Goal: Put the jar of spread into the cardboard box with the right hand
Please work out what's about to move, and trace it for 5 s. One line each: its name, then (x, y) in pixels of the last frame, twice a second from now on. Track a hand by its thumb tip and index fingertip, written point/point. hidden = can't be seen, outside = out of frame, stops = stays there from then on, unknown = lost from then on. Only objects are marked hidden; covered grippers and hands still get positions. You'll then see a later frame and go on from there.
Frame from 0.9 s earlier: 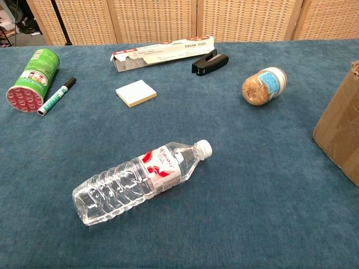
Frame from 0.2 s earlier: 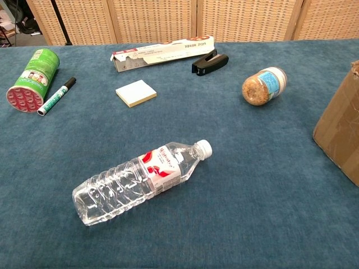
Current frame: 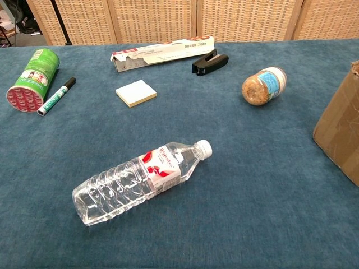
jar of brown spread with blue label: (264, 86) (264, 86) (264, 86) (264, 86) (266, 87) (273, 53) (346, 15) hidden hidden hidden hidden
silver robot hand with black fingers: outside (321, 15)/(292, 0) (292, 69)/(253, 38) (287, 88)/(241, 60) (285, 94)/(254, 75) (270, 74)/(245, 50) outside outside outside outside outside

